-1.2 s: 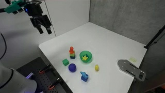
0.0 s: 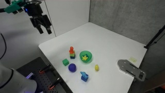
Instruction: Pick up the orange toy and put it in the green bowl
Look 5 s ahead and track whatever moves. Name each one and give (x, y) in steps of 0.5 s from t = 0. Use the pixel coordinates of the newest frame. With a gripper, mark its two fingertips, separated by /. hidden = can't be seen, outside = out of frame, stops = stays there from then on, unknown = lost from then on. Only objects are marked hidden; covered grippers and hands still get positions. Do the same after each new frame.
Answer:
gripper: (50, 34)/(42, 34) (50, 34)/(42, 34) (50, 33)/(43, 32) (56, 25)/(48, 25) (64, 25)/(56, 24) (67, 29)/(59, 27) (68, 30)/(60, 28) (70, 35)/(62, 33) (73, 41)/(66, 39) (75, 46)/(68, 44) (75, 49)/(69, 47)

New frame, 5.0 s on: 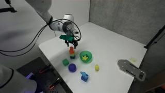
orange toy: (72, 50) (72, 49) (73, 47) (79, 45) (84, 47) (85, 52) (86, 54) stops
gripper: (75, 49)/(69, 47) (73, 50)/(70, 49) (75, 46)/(72, 45) (81, 43)/(78, 43) (85, 46)/(83, 45) (87, 48)/(84, 47) (88, 48)/(83, 46) (85, 50)/(79, 47) (81, 49)/(74, 46) (76, 44)/(69, 41) (71, 37)/(64, 33)

